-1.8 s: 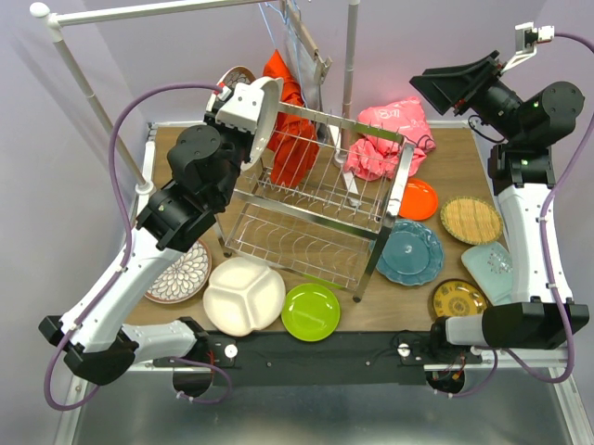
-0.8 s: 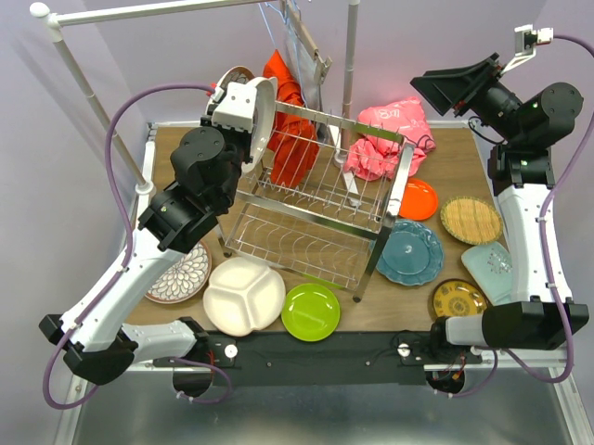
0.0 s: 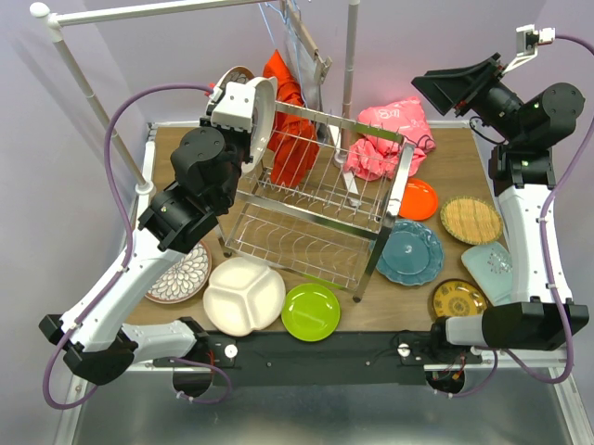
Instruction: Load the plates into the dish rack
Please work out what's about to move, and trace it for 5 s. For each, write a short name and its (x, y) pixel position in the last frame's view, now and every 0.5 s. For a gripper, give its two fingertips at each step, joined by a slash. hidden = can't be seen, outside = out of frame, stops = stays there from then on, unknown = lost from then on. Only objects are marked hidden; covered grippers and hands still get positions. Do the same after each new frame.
robot's left gripper: (232, 117)/(242, 119) (231, 115)/(243, 117) (227, 108)/(246, 110) (214, 95)/(246, 98) (197, 85)/(233, 86) (177, 81)/(219, 81) (190, 85)/(228, 88) (206, 89)/(243, 93) (216, 82)/(253, 87) (219, 76)/(257, 81) (221, 71)/(259, 76)
robot's right gripper: (415, 78)/(426, 73) (415, 78)/(426, 73) (415, 79)/(427, 74) (417, 79)/(428, 74) (417, 81)/(428, 76) (425, 109)/(444, 105) (430, 169)/(454, 177) (429, 193)/(449, 201) (431, 193)/(446, 197) (427, 197)/(435, 200) (427, 199)/(427, 199)

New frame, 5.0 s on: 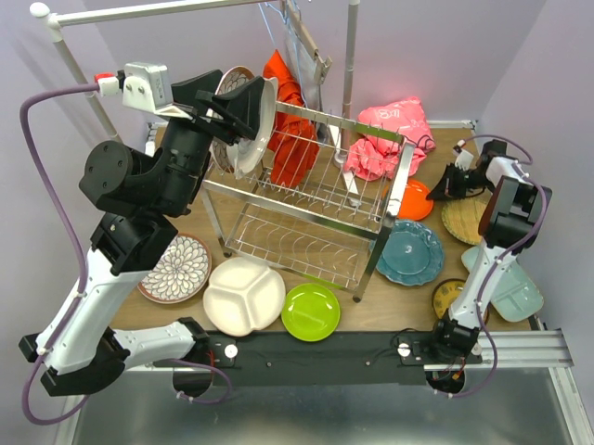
orange plate: (410, 199) (427, 185) (456, 159) (495, 106) (480, 71) (440, 75) (420, 86) (411, 91) (403, 96) (374, 95) (313, 96)
robot's left gripper: (221, 70)/(259, 76) (223, 69)/(261, 76) (249, 48)/(287, 64) (310, 44)/(342, 71) (328, 49)/(356, 79) (351, 59)/(373, 80) (379, 77)/(393, 88) (377, 82)/(382, 85) (373, 90)/(373, 90) (343, 91)/(343, 91) (267, 84)/(267, 84)
robot's right gripper: (427, 199)/(427, 199) (449, 178)/(449, 178) (482, 160)/(482, 160) (527, 119)/(527, 119) (525, 74)/(525, 74) (474, 79)/(474, 79) (451, 86)/(451, 86) (444, 90)/(444, 90) (433, 94)/(433, 94) (425, 101)/(437, 89) (427, 97)/(444, 88)

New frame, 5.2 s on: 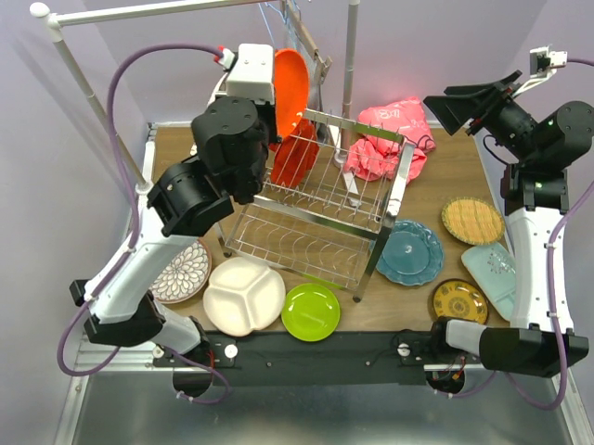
orange plate: (289, 96) hidden hidden hidden hidden (270, 146) (266, 145) stops
robot's left gripper: (259, 98)/(259, 98) (267, 123)/(267, 123) (261, 120)/(261, 120) (259, 126)/(259, 126) (259, 130)/(259, 130) (249, 118)/(260, 121) (236, 100)/(258, 104) (225, 91)/(254, 94) (220, 121)/(248, 125) (205, 152)/(227, 154) (216, 159)/(239, 161)
robot's right gripper: (427, 97)/(446, 89) (426, 98)/(446, 91) (426, 99)/(445, 93) (425, 99)/(445, 94) (426, 99)/(445, 94) (425, 100)/(445, 95) (424, 104)/(444, 99) (425, 120)/(449, 116) (426, 172)/(455, 171) (417, 213)/(441, 208) (412, 220)/(429, 213)

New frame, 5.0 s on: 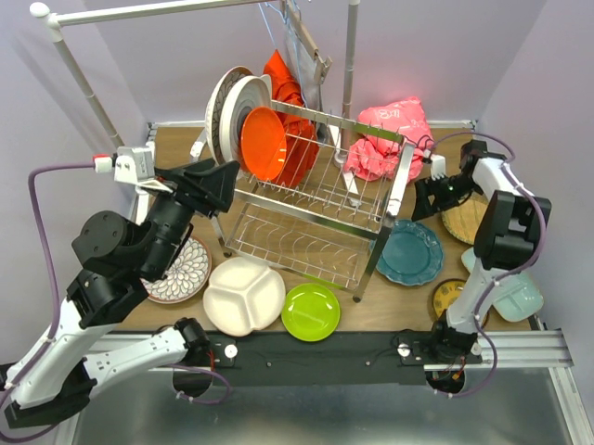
teal scalloped plate: (407, 251) (406, 254) (402, 256) (396, 258) (416, 228) (435, 198) (454, 160) (474, 98) (487, 39) (474, 22) (448, 33)
robot's left gripper: (216, 159)/(239, 161) (221, 153)/(245, 155) (222, 142)/(248, 145) (213, 143)/(240, 145) (209, 134)/(236, 136) (216, 112)/(245, 116) (237, 81)/(267, 87) (287, 66)/(316, 76) (313, 48)/(340, 55) (328, 32)/(351, 35) (362, 51)/(379, 52)
robot's right gripper: (412, 220)/(429, 213) (411, 230)/(418, 227) (411, 239)/(414, 238) (412, 237)/(412, 237) (437, 205)/(437, 205) (459, 177)/(459, 177) (480, 144)/(480, 144) (509, 93)/(509, 93) (527, 40)/(527, 40) (521, 31)/(521, 31) (489, 40)/(489, 40)

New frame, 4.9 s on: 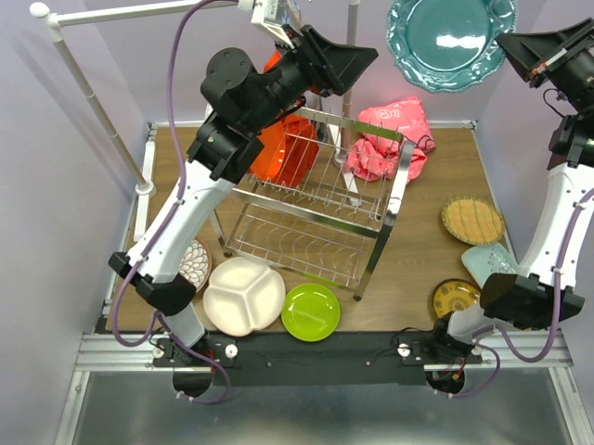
teal scalloped plate: (451, 31) (434, 42) (424, 48) (423, 49) (405, 60) (398, 65) (355, 82) (278, 74) (247, 91) (247, 99) (257, 107)
robot's left gripper: (355, 46)/(373, 48) (369, 57)/(384, 58) (348, 58)/(366, 57) (350, 55)/(368, 52) (360, 55)/(375, 51) (362, 55)/(362, 55) (321, 73)/(321, 73) (232, 67)/(232, 67) (215, 90)/(216, 90) (218, 93)/(218, 93) (255, 103)/(255, 103)
robot's right gripper: (499, 36)/(499, 36) (475, 48)/(475, 48) (473, 49)/(473, 49) (473, 50)/(473, 50) (455, 60)/(455, 60) (448, 66)/(448, 66) (446, 74)/(450, 71) (447, 83)/(461, 73) (461, 75)/(490, 72) (466, 78)/(497, 79) (465, 81)/(496, 82)

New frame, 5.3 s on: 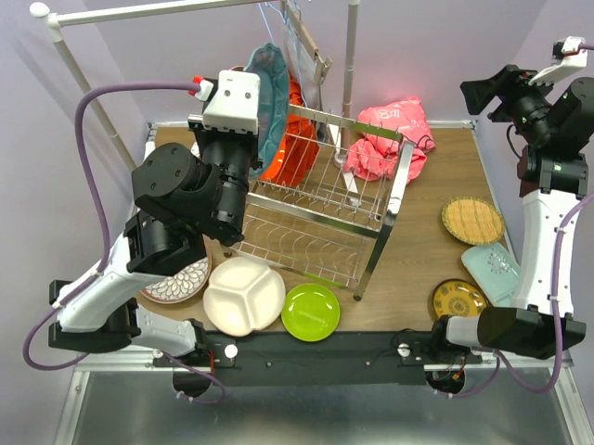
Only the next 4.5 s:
teal scalloped plate: (264, 111) (271, 112) (279, 113) (283, 120) (282, 128) (281, 131) stops
robot's left gripper: (238, 107)/(239, 107) (243, 106)/(244, 106) (253, 101)/(254, 101) (265, 115)/(266, 115) (262, 121)/(263, 121) (262, 123)/(263, 123) (259, 123)/(260, 123) (261, 123)/(262, 123) (265, 123)/(266, 123) (263, 122)/(268, 123)
robot's right gripper: (464, 83)/(495, 85) (462, 88)/(491, 90) (461, 89)/(491, 92) (460, 92)/(489, 95) stops

